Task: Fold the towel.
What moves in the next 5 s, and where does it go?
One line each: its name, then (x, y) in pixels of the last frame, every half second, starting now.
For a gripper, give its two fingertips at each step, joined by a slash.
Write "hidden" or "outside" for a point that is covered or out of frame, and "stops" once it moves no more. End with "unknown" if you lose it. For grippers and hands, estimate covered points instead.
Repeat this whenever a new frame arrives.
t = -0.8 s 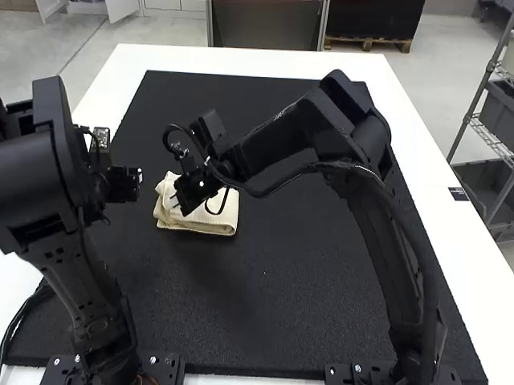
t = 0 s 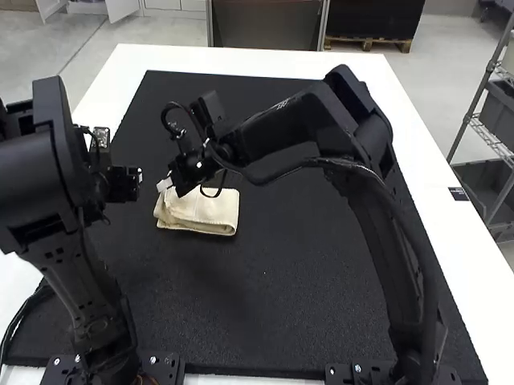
robot's left gripper: (104, 172)/(139, 170) (104, 172)/(139, 170) (104, 172)/(139, 170) (104, 172)/(139, 170) (105, 172)/(139, 170) (105, 172)/(139, 170) (105, 172)/(140, 170) (106, 171)/(140, 169) (124, 158)/(156, 157) (123, 109)/(158, 110) (128, 74)/(166, 78)
robot's right gripper: (157, 182)/(157, 182) (172, 175)/(172, 175) (170, 175)/(170, 175) (168, 180)/(168, 180) (170, 189)/(170, 189) (178, 198)/(178, 198) (178, 201)/(179, 201) (175, 157)/(175, 157) (199, 102)/(199, 102) (239, 66)/(239, 66) (298, 37)/(298, 37)

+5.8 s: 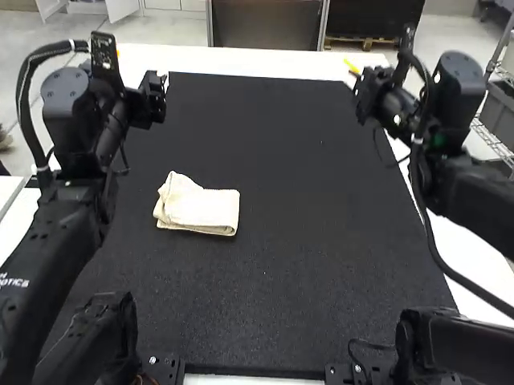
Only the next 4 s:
robot's left gripper: (121, 57)/(164, 62) (119, 69)/(164, 73) (121, 90)/(166, 96) (117, 93)/(163, 99) (117, 103)/(162, 108) (117, 103)/(162, 108) (127, 127)/(169, 132) (132, 140)/(173, 146) (137, 159)/(176, 172)
robot's right gripper: (338, 62)/(345, 59) (341, 85)/(369, 72) (355, 90)/(389, 77) (369, 93)/(408, 81) (380, 85)/(424, 73) (407, 83)/(461, 68) (387, 121)/(435, 108) (372, 152)/(413, 142) (358, 189)/(394, 173)

